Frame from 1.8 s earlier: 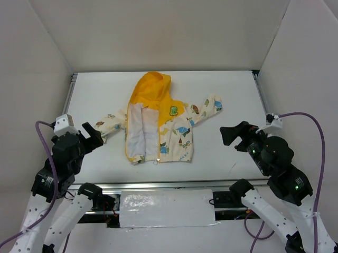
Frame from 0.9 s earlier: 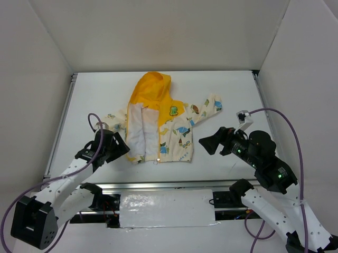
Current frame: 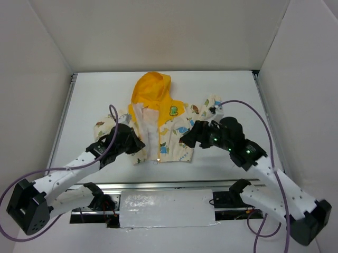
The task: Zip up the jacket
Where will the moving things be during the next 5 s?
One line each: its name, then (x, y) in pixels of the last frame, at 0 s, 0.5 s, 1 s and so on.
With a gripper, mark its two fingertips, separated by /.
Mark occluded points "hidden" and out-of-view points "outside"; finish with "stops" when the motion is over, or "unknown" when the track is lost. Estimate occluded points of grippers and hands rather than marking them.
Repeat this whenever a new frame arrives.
robot's left gripper: (144, 144)/(144, 144) (164, 149)/(164, 150) (157, 146)/(172, 149) (146, 149)/(160, 149) (145, 152)/(160, 152) (145, 152)/(160, 152) (145, 153)/(160, 153) (150, 157)/(162, 157) (154, 155)/(163, 155) (155, 156)/(163, 156) (158, 155)/(164, 155)
robot's right gripper: (181, 139)/(193, 138) (165, 130)/(178, 133) (163, 132)/(175, 135) (161, 141)/(171, 143) (161, 144)/(166, 145) (162, 150)/(168, 151) (163, 152)/(163, 152) (161, 145)/(161, 145) (162, 147)/(162, 147) stops

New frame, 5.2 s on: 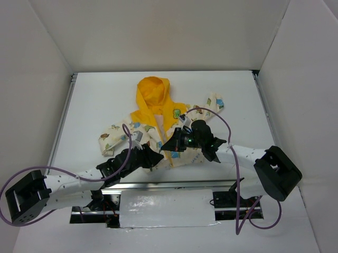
robot's left gripper: (159, 155)/(163, 155) (161, 155)/(161, 155) (157, 156)/(157, 156) (152, 157)/(152, 157) (151, 157)/(151, 157) (151, 157)/(151, 157) (151, 158)/(151, 158) (151, 158)/(151, 158) (151, 158)/(151, 158) (150, 151)/(150, 151) (149, 142)/(149, 142)
robot's right gripper: (162, 148)/(162, 148) (162, 148)/(162, 148) (168, 149)/(174, 149) (176, 159)/(183, 158) (176, 163)/(181, 161) (176, 162)/(177, 162) (171, 165)/(176, 163) (169, 164)/(172, 163) (170, 162)/(170, 162) (170, 154)/(170, 154) (175, 144)/(175, 144)

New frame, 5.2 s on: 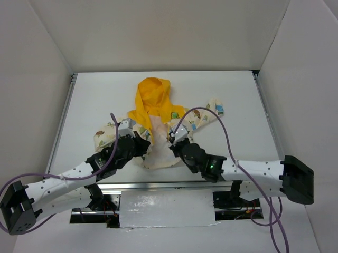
yellow and cream hooded jacket: (157, 128) (158, 130) (159, 133) stops
robot's left gripper: (148, 142)/(148, 142) (153, 141)/(153, 141) (155, 145)/(155, 145) (155, 147)/(155, 147) (155, 147)/(155, 147) (156, 147)/(156, 147) (156, 148)/(156, 148) (157, 149)/(157, 149) (158, 149)/(158, 149) (158, 153)/(158, 153) (159, 154)/(159, 154)
robot's right gripper: (171, 137)/(171, 137) (170, 143)/(170, 143) (167, 151)/(167, 151) (165, 154)/(165, 154) (167, 151)/(167, 151) (167, 150)/(167, 150) (166, 150)/(166, 150) (167, 148)/(167, 148) (168, 146)/(168, 146) (163, 152)/(164, 152) (165, 150)/(165, 150)

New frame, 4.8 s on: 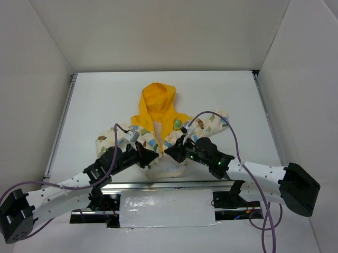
robot's left gripper: (158, 153)/(158, 153) (160, 154)/(160, 154) (161, 156)/(161, 156) (162, 158)/(162, 158) (163, 158)/(163, 158) (164, 159)/(164, 159) stops
robot's right gripper: (165, 150)/(165, 150) (166, 150)/(166, 150) (165, 149)/(168, 147) (165, 148)/(174, 142) (169, 163)/(176, 159) (168, 168)/(174, 166) (166, 168)/(170, 166) (167, 167)/(169, 166) (167, 165)/(169, 165) stops

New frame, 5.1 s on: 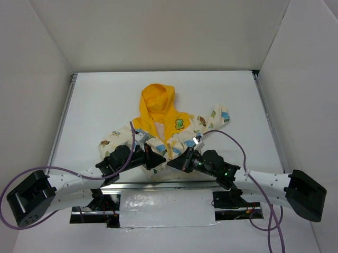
robot's left gripper: (166, 158)/(166, 158) (166, 159)/(166, 159) (167, 161)/(167, 161) (168, 161)/(168, 161) (169, 160)/(169, 160) (172, 166)/(172, 166) (168, 171)/(168, 171) (163, 162)/(163, 162) (148, 156)/(163, 159) (90, 122)/(107, 110) (54, 138)/(73, 124)
robot's right gripper: (168, 163)/(168, 163) (166, 160)/(166, 160) (168, 160)/(168, 160) (171, 158)/(171, 158) (168, 150)/(168, 150) (167, 132)/(167, 132) (166, 106)/(166, 106) (168, 83)/(168, 83) (171, 76)/(173, 81) (217, 95)/(232, 97) (249, 137)/(268, 140)

